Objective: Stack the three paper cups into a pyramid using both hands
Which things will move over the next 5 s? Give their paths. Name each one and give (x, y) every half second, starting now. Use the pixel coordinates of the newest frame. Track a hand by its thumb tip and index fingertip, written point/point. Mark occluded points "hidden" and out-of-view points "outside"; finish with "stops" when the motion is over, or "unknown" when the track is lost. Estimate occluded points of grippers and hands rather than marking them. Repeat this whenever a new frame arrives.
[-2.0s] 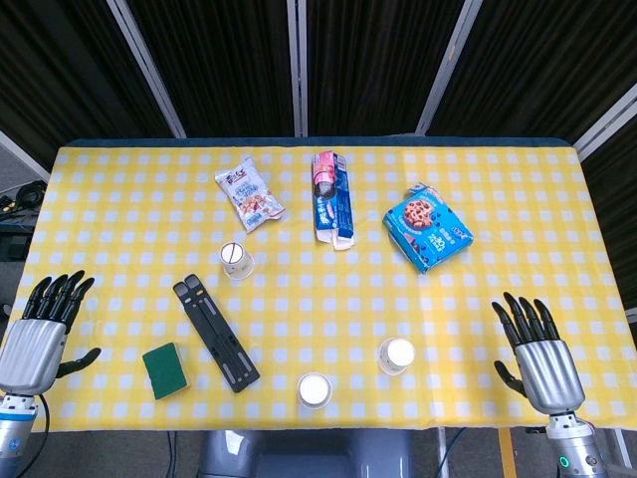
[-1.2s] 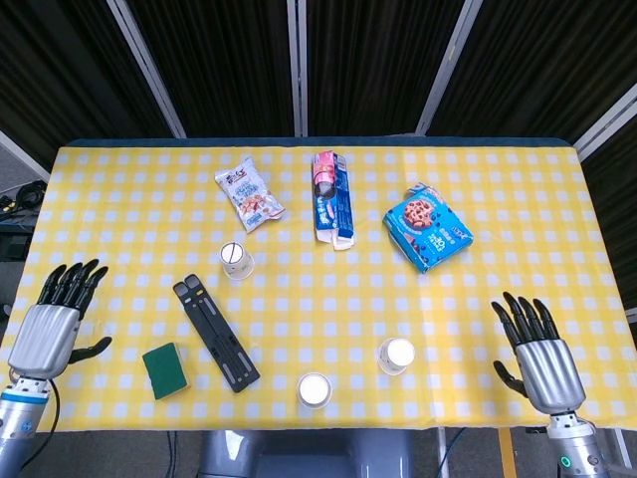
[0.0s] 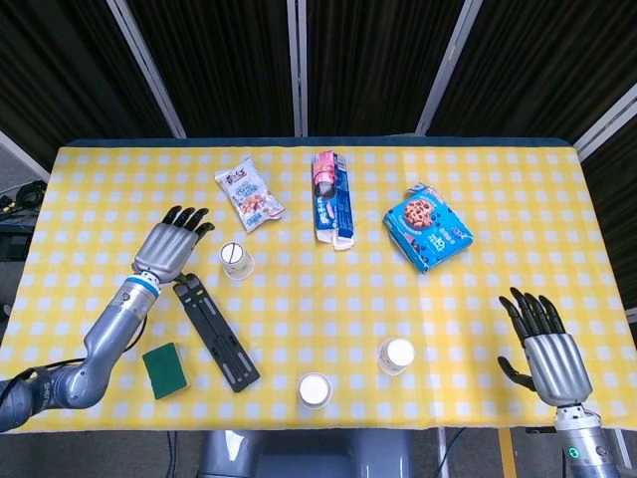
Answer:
white paper cup with black line: (236, 261) (236, 261) (237, 263) (238, 270) (247, 315) (255, 355) (262, 380) (266, 388) (268, 389) (271, 389) (276, 388)
left robot hand: (186, 280)/(214, 226) (213, 270)/(234, 228) (226, 270)/(241, 236) (225, 278)/(240, 243) (232, 323)/(252, 293) (239, 364)/(263, 336) (246, 390)/(272, 362) (250, 398)/(278, 371) (251, 400)/(282, 371) (255, 399)/(287, 369) (262, 397)/(293, 367)

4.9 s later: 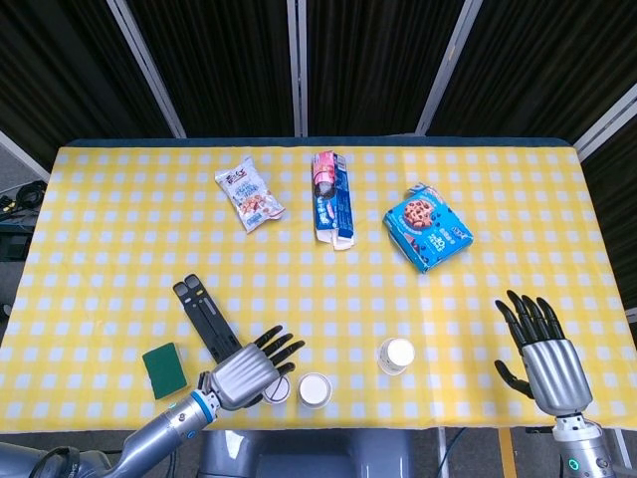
white paper cup: (395, 356) (395, 356) (395, 356) (395, 356) (395, 356) (395, 356) (394, 356) (385, 334) (352, 331) (305, 356) (293, 365)
left robot hand: (262, 397)/(293, 367) (261, 398)/(295, 366) (231, 380)/(268, 331) (160, 358)/(175, 297) (133, 357)/(140, 293) (133, 358)/(140, 295) (133, 358)/(140, 295) (132, 355)/(139, 292) (132, 352)/(139, 288) (129, 349)/(135, 284) (129, 348)/(134, 283)
right robot hand: (496, 361)/(496, 301) (496, 361)/(496, 301) (494, 362)/(494, 302) (479, 363)/(475, 303) (435, 371)/(420, 323) (411, 371)/(396, 332) (408, 367)/(397, 335) (399, 345)/(388, 314) (368, 339)/(352, 309) (322, 358)/(302, 330) (312, 366)/(288, 340)

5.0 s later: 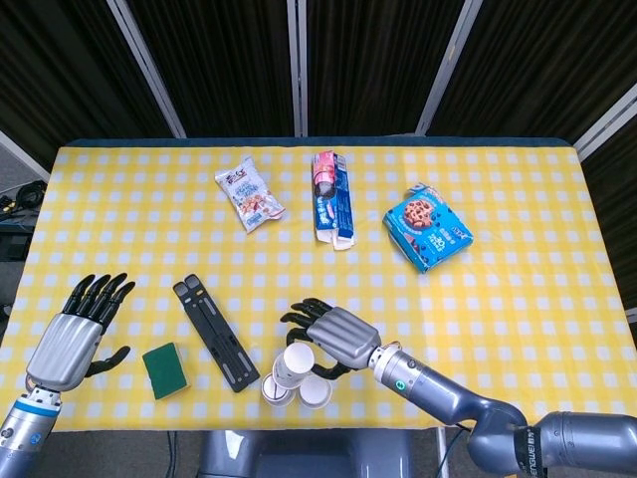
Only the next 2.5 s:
white paper cup: (293, 365) (289, 379) (291, 384) (294, 388) stops
right robot hand: (312, 366)/(288, 340) (308, 379)/(284, 353) (309, 386)/(284, 358) (311, 391)/(286, 363) (314, 393)/(289, 364) (317, 394)/(285, 361)

